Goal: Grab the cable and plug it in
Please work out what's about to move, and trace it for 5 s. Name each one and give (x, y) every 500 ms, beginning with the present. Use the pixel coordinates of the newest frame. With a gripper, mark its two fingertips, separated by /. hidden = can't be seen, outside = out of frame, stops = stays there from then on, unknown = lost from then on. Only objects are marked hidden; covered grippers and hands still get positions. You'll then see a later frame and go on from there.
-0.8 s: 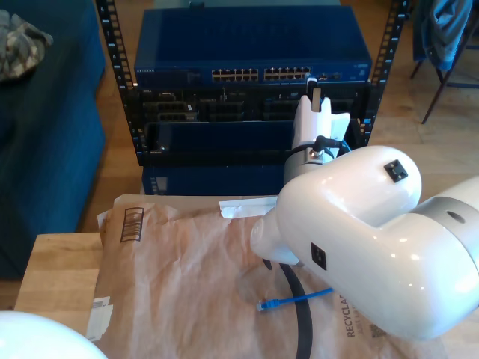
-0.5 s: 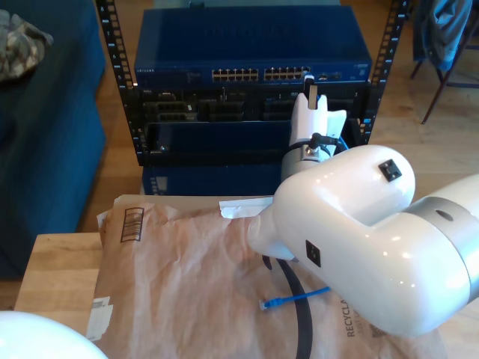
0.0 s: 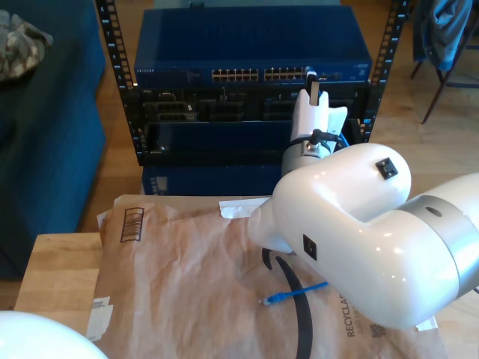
blue ethernet cable: (349, 204) (349, 204) (348, 204) (346, 202) (348, 193) (347, 193) (347, 191) (346, 191) (344, 191) (338, 193) (343, 187)
robot's right gripper: (312, 80)/(311, 84) (311, 82)/(311, 86) (310, 82)/(309, 86) (310, 82)/(310, 85) (312, 81)/(311, 85) (311, 81)/(310, 84) (311, 76)/(310, 80) (309, 77)/(308, 80) (307, 76)/(306, 80) (299, 78)/(298, 82) (304, 78)/(304, 79)

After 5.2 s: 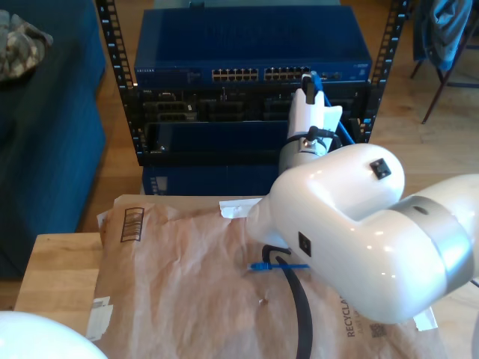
blue ethernet cable: (346, 188) (350, 190) (359, 193) (370, 196) (373, 196) (378, 198) (380, 199) (382, 200) stops
robot's right gripper: (308, 83)/(308, 84) (306, 78)/(304, 91) (300, 77)/(296, 107) (300, 73)/(295, 114) (293, 72)/(288, 112) (333, 65)/(325, 109) (478, 110)/outside outside outside outside outside

